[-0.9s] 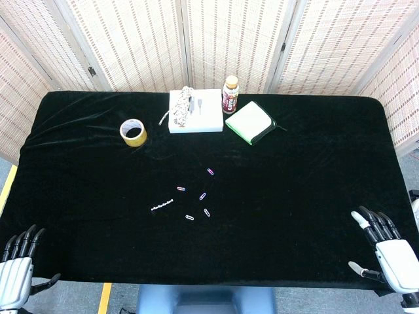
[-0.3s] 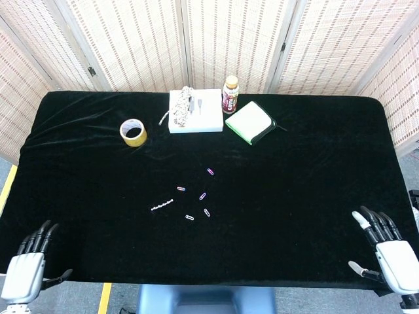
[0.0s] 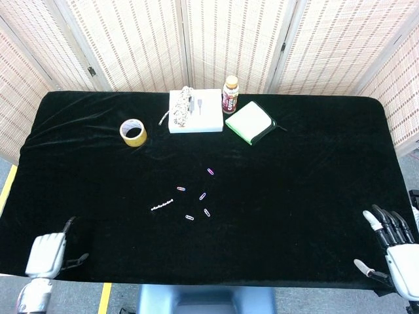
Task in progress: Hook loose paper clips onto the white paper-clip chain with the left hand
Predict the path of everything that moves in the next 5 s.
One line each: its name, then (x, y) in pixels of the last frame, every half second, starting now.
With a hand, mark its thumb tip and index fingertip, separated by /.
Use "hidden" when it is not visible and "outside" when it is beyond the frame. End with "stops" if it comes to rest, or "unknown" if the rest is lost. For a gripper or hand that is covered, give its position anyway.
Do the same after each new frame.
white beaded chain: (162, 205) (162, 205) (162, 205) (162, 205) (162, 205) (159, 202) (155, 199) (153, 196) (154, 192) (166, 190) (174, 190)
left hand: (88, 254)/(74, 217) (121, 218)/(115, 210) (145, 212)/(139, 203) (156, 212)/(152, 204) (159, 211)/(155, 205) (156, 209)/(153, 204) (152, 204)/(149, 198) (150, 200)/(147, 194) (151, 195)/(148, 191) (162, 193)/(160, 188) (171, 192)/(169, 187)
right hand: (355, 260)/(364, 211) (367, 251)/(386, 201) (383, 250)/(408, 198) (394, 255)/(418, 201) (397, 256)/(418, 203) (399, 257)/(418, 203) (400, 263)/(418, 209) (399, 264)/(418, 210) (399, 263)/(418, 210) (403, 266)/(418, 212) (407, 270)/(418, 216)

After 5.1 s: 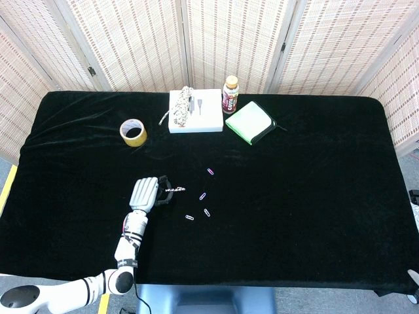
white beaded chain: (175, 190) (176, 190) (181, 191) (197, 197) (200, 195) (197, 194) (192, 190) (167, 181) (158, 184) (167, 196) (168, 199)
red paper clip: (181, 188) (182, 188) (187, 189) (203, 196) (206, 194) (204, 192) (198, 188) (174, 177) (163, 181) (158, 192) (156, 194)
purple paper clip: (202, 196) (202, 196) (202, 196) (202, 196) (202, 196) (202, 196) (199, 192) (175, 181) (167, 184) (159, 192) (157, 194)
left hand: (172, 192)/(170, 187) (173, 192)/(171, 187) (177, 194)/(175, 188) (194, 199)/(192, 194) (197, 197)/(195, 192) (194, 196)/(192, 190) (189, 193)/(187, 188) (164, 184)/(161, 179) (156, 187)/(153, 182) (151, 196)/(142, 160) (86, 229)/(68, 186)
right hand: (408, 270)/(418, 217) (406, 270)/(418, 217) (410, 275)/(418, 221) outside outside outside outside (407, 282)/(418, 228) (396, 277)/(418, 223) (394, 276)/(418, 221) (372, 263)/(388, 211)

